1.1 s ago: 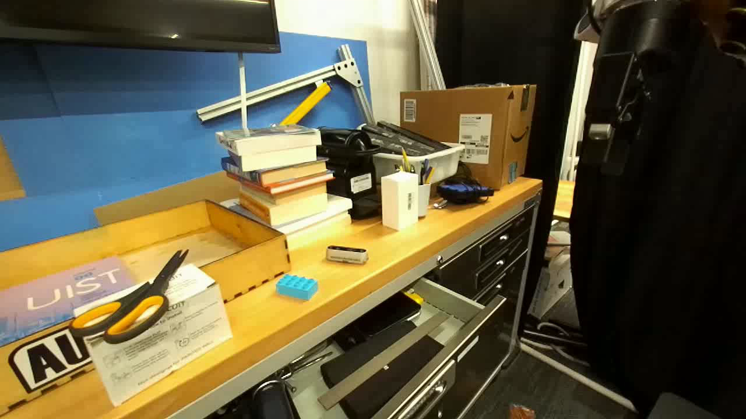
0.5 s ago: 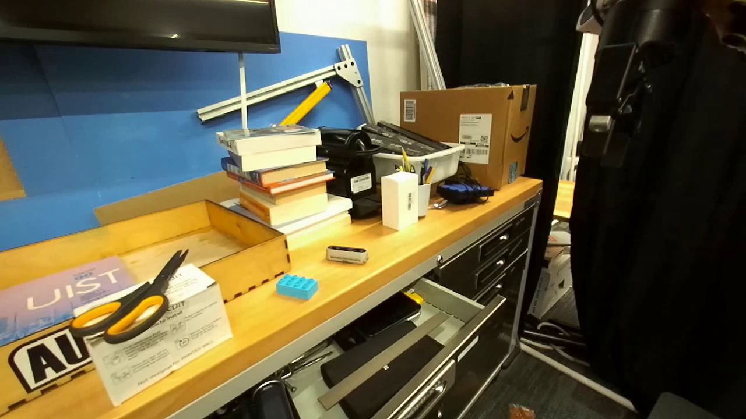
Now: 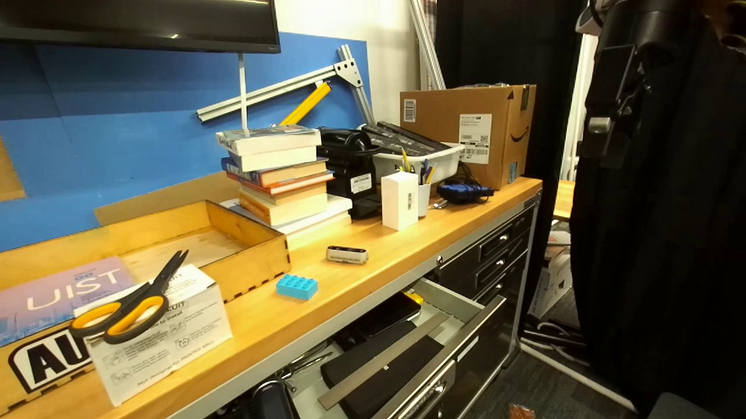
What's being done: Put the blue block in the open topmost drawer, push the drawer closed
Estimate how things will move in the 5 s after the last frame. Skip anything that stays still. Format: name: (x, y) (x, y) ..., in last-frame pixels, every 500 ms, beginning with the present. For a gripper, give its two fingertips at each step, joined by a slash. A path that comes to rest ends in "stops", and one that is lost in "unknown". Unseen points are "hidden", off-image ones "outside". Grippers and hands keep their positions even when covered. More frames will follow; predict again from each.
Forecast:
blue block: (297, 286) (297, 286) (297, 286) (297, 286) (297, 286) (292, 284) (286, 279) (286, 280) (306, 287) (353, 303) (400, 319)
gripper: (610, 168)/(594, 159) (519, 162)/(494, 176) (407, 203)/(378, 231) (353, 245)/(319, 276) (328, 271)/(293, 306) (307, 276)/(271, 313) (302, 265)/(267, 299) (303, 262)/(270, 293) (305, 278)/(291, 295) (372, 266)/(363, 282) (423, 307)/(414, 323)

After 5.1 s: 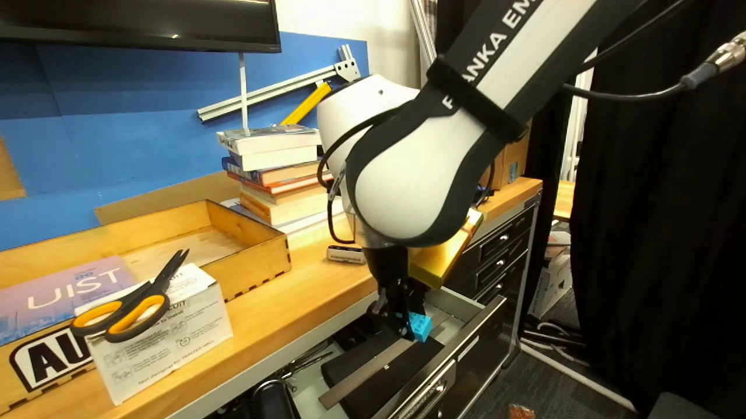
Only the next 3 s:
blue block: (413, 324) (394, 369) (394, 370) (394, 370) (389, 366) (366, 349) hidden
black drawer with silver handle: (371, 365) (371, 365) (371, 365) (371, 365) (366, 363) (345, 353) (324, 344)
gripper: (419, 320)/(409, 337) (401, 343)/(384, 370) (432, 322)/(402, 362) (496, 339)/(467, 380) (492, 351)/(457, 389) (443, 337)/(406, 371) (392, 321)/(357, 353)

